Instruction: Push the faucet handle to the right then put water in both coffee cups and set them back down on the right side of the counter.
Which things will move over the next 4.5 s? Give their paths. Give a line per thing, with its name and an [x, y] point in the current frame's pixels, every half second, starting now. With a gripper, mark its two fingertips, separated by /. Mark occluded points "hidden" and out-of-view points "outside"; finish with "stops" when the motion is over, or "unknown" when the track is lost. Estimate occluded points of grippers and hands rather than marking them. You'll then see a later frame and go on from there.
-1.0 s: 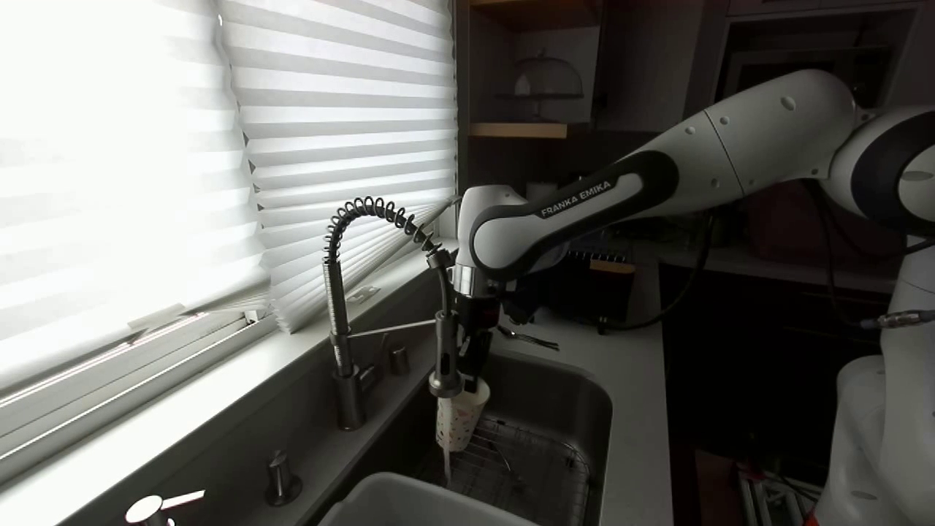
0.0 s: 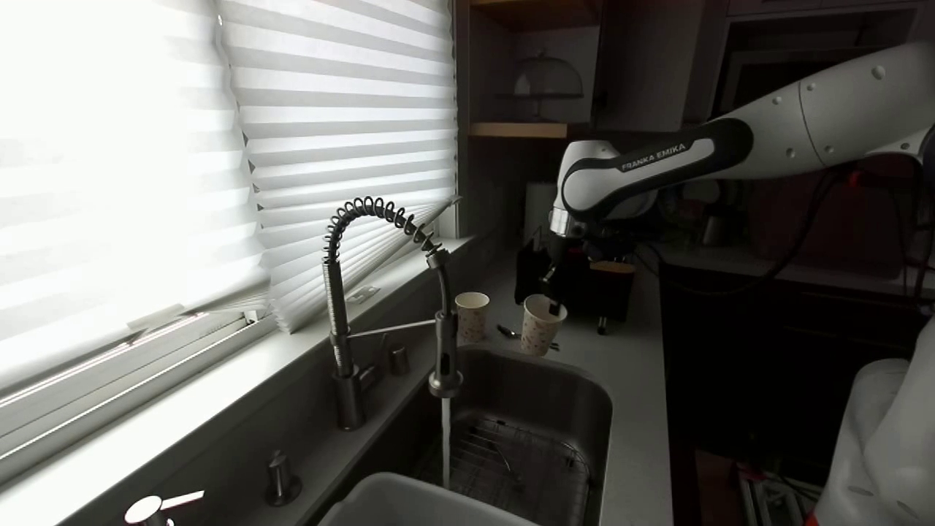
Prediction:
patterned paper cup: [541, 324] [563, 313] [571, 321] [585, 336] [592, 338] stops
gripper: [555, 314]/[555, 315] [580, 306]/[579, 306] [589, 315]/[587, 315] [603, 328]/[601, 328] [611, 329]/[609, 329] [622, 316]/[601, 319] [622, 280]/[590, 284] [595, 255]/[570, 264] [568, 257]/[555, 273] [550, 268]/[545, 288]

